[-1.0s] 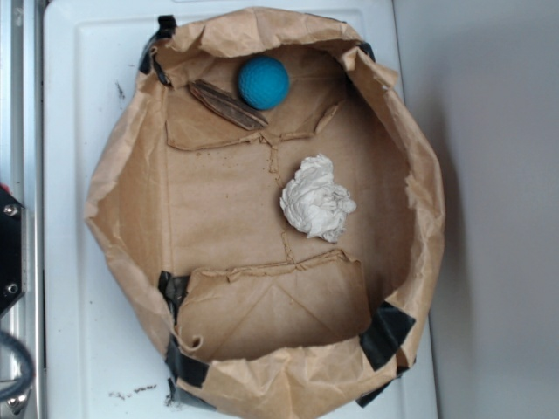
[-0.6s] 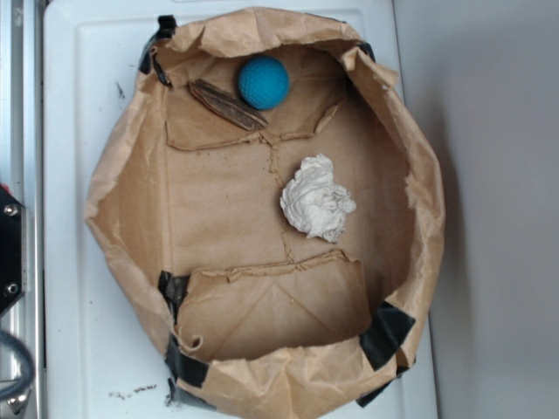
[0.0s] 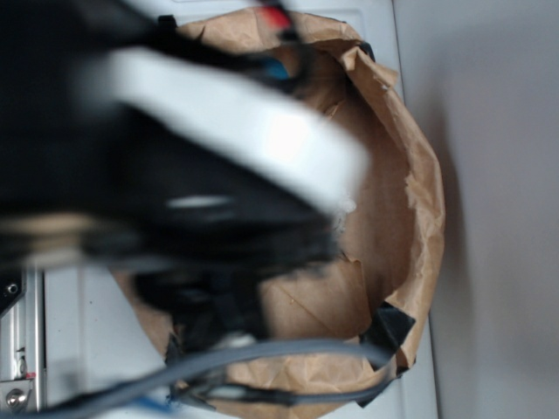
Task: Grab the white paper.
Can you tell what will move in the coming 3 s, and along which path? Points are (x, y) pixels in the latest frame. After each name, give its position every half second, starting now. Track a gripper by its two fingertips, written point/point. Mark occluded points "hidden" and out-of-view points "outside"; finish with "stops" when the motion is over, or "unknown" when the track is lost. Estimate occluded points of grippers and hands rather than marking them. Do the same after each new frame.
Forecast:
black robot gripper: (179, 214)/(284, 258) (262, 178)/(360, 226) (271, 140)/(358, 187) (277, 155)/(355, 198) (283, 171)/(352, 209) (295, 185)/(346, 215) (302, 194)/(328, 208)

